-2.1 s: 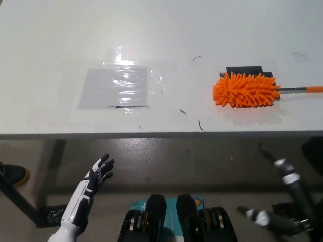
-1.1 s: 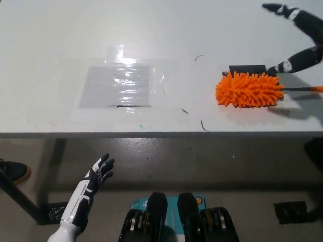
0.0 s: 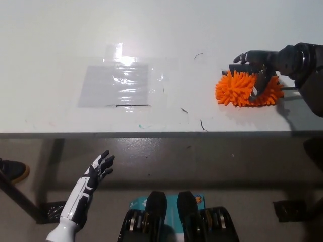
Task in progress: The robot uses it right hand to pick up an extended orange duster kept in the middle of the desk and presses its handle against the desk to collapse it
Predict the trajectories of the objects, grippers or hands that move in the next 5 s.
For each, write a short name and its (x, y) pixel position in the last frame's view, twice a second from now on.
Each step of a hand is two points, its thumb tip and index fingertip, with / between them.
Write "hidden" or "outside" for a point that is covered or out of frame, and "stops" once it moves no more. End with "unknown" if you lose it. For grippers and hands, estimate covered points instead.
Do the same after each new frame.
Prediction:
orange duster: (256, 90) (256, 90) (255, 90) (252, 83) (257, 54) (266, 15) (272, 11) (272, 21) (263, 24) (261, 30) (258, 30)
right robot hand: (250, 100)/(234, 62) (252, 102)/(236, 67) (253, 103)/(242, 71) (251, 95)/(240, 65) (256, 68)/(253, 35) outside outside outside outside (259, 2)/(275, 0) (244, 9)/(261, 3)

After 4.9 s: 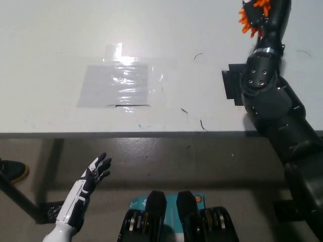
orange duster: (258, 29) (257, 33) (267, 44) (265, 45) (264, 16) (245, 2) (240, 47) (237, 68) (236, 73) stops
left robot hand: (98, 160)/(105, 153) (93, 160)/(100, 154) (91, 160)/(98, 154) (90, 159)/(96, 153) (89, 159)/(96, 152) (89, 158)/(96, 152) (89, 158)/(96, 152) (89, 159)/(96, 152) (89, 159)/(96, 153) (90, 161)/(96, 154) (91, 157)/(98, 151)
right robot hand: (245, 4)/(262, 0) (240, 29)/(257, 15) (253, 43)/(270, 29) (252, 44)/(267, 31) (250, 20)/(258, 0) (236, 9)/(242, 0) (238, 63)/(227, 30) (237, 83)/(223, 45) (222, 31)/(228, 10) (222, 14)/(238, 0) (222, 114)/(226, 67)

